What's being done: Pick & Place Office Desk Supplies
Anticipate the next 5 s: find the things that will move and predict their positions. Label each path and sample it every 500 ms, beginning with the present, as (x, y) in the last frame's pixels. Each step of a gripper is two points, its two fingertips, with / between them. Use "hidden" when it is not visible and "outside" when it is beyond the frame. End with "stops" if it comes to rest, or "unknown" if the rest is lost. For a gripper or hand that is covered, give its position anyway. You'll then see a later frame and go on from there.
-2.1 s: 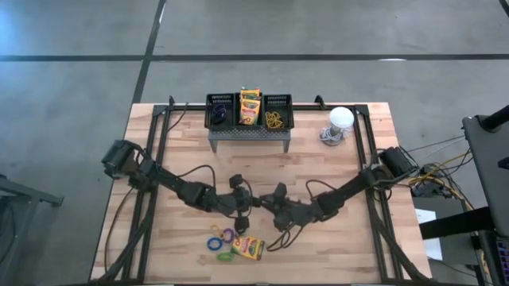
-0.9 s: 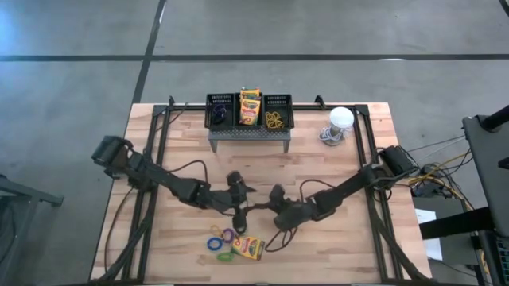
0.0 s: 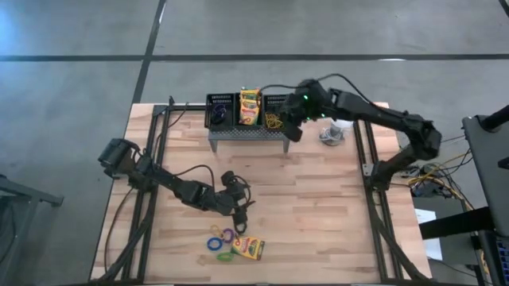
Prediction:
yellow rubber band: hidden hidden hidden hidden (231, 203) (243, 196) (263, 174) (272, 142) (279, 105) (277, 108) (275, 111)
robot's left gripper: (250, 187)/(255, 201) (250, 187)/(254, 200) (236, 188)/(240, 199) (232, 184)/(238, 192) (224, 179)/(231, 186) stops
robot's right gripper: (280, 120)/(280, 117) (272, 119)/(274, 112) (267, 192)/(265, 185) (248, 212)/(246, 201) (234, 210)/(234, 201) (253, 200)/(253, 200) (266, 177)/(266, 177) (271, 134)/(271, 134) (279, 104)/(279, 104) (275, 113)/(279, 107) (267, 187)/(266, 180)

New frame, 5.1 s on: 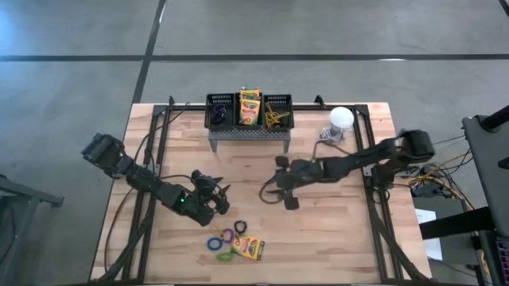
yellow rubber band: hidden (268, 202) (275, 203) (269, 170) (282, 109) (274, 105) stops
robot's left gripper: (223, 178)/(230, 185) (223, 178)/(230, 185) (223, 178)/(230, 185) (223, 178)/(230, 185) (223, 178)/(230, 185) (223, 178)/(230, 185) (223, 178)/(230, 185) (224, 178)/(231, 185) (231, 184)/(236, 193) (240, 206)/(241, 216) (242, 218)/(242, 228)
robot's right gripper: (267, 192)/(266, 185) (264, 199)/(262, 192) (274, 202)/(274, 202) (265, 163)/(265, 163) (282, 102)/(282, 102) (274, 106)/(274, 106) (270, 117)/(272, 111) (272, 185)/(271, 180) (269, 201)/(268, 197) stops

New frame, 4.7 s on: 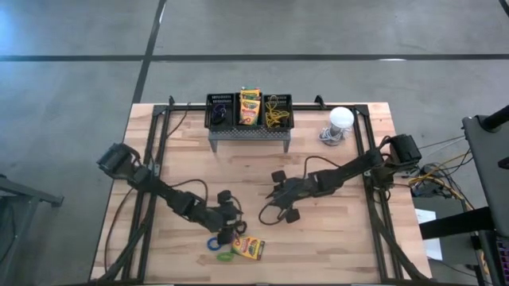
black coiled hair tie: (240, 227) (241, 226) (238, 204) (225, 125) hidden hidden (220, 116) stops
yellow rubber band: hidden (217, 231) (217, 231) (217, 231) (217, 231) (217, 231) (217, 231) (217, 231) (218, 232) (226, 222) (238, 190)
robot's left gripper: (243, 214)/(243, 224) (242, 220)/(242, 225) (240, 201)/(240, 202) (224, 128)/(224, 129) (214, 105)/(217, 107) (226, 122)/(230, 128) (225, 196)/(225, 204) (216, 212)/(216, 219) (218, 227)/(216, 236) (222, 222)/(222, 223) (235, 187)/(235, 187)
robot's right gripper: (268, 204)/(266, 199) (269, 203)/(268, 200) (269, 204)/(268, 200) (269, 203)/(268, 200) (269, 203)/(268, 200) (269, 203)/(268, 200) (267, 203)/(266, 200) (267, 202)/(266, 200) (266, 202)/(266, 200) (266, 202)/(265, 200) (261, 195)/(261, 192)

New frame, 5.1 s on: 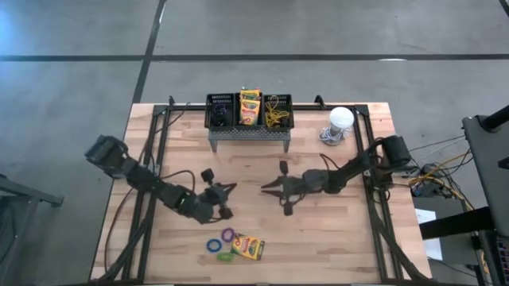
yellow rubber band: (240, 183) (245, 182) (246, 182) (252, 181) (275, 135) (274, 109) (272, 105) (273, 109) (276, 114) stops
robot's left gripper: (236, 183)/(237, 183) (240, 182)/(240, 182) (241, 182)/(241, 183) (241, 183)/(244, 189) (239, 180)/(245, 191) (239, 180)/(245, 191) (239, 180)/(244, 191) (239, 180)/(244, 191) (238, 180)/(244, 190) (239, 181)/(244, 191) (236, 208)/(237, 218)
robot's right gripper: (261, 191)/(261, 188) (255, 187)/(255, 179) (245, 187)/(246, 182) (250, 182)/(250, 182) (274, 135)/(274, 135) (277, 108)/(278, 107) (269, 106)/(274, 98) (281, 107)/(286, 99) (283, 114)/(287, 103) (272, 143)/(272, 131) (281, 208)/(277, 196)

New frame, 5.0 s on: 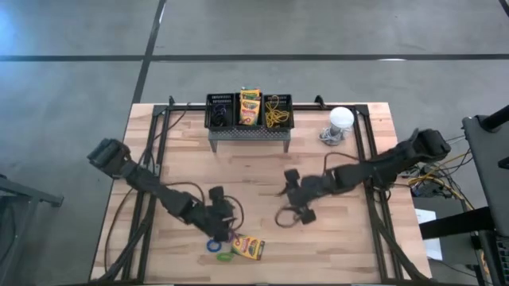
purple coiled hair tie: (228, 235) (228, 235) (229, 204) (229, 165) (223, 115) hidden (225, 114) stops
robot's left gripper: (236, 208)/(237, 218) (230, 224)/(231, 233) (229, 226)/(230, 229) (236, 184)/(236, 185) (228, 111)/(229, 113) (225, 106)/(228, 109) (215, 114)/(221, 120) (216, 200)/(216, 208) (216, 231)/(215, 240) (214, 234)/(214, 242) (217, 233)/(216, 234)

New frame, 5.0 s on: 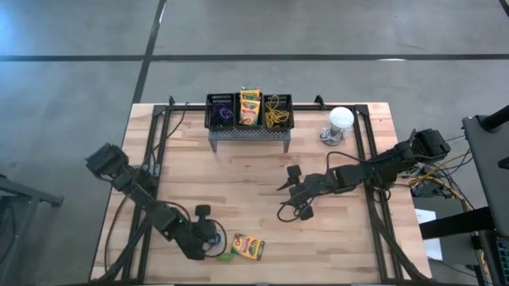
blue coiled hair tie: (213, 239) (238, 187) (227, 123) (225, 120) stops
robot's left gripper: (217, 233)/(216, 234) (235, 180)/(236, 181) (222, 108)/(223, 109) (215, 106)/(220, 110) (228, 130)/(232, 137) (235, 195)/(236, 203) (240, 210)/(240, 218) (245, 224)/(244, 231) (227, 243)/(224, 250) (224, 245)/(222, 252) (221, 250)/(219, 258)
robot's right gripper: (280, 203)/(277, 191) (280, 203)/(277, 191) (280, 203)/(277, 191) (281, 203)/(278, 192) (281, 202)/(278, 190) (280, 204)/(278, 192) (283, 218)/(279, 205) (282, 214)/(282, 202) (269, 221)/(269, 209) (264, 225)/(263, 212) (264, 224)/(262, 212)

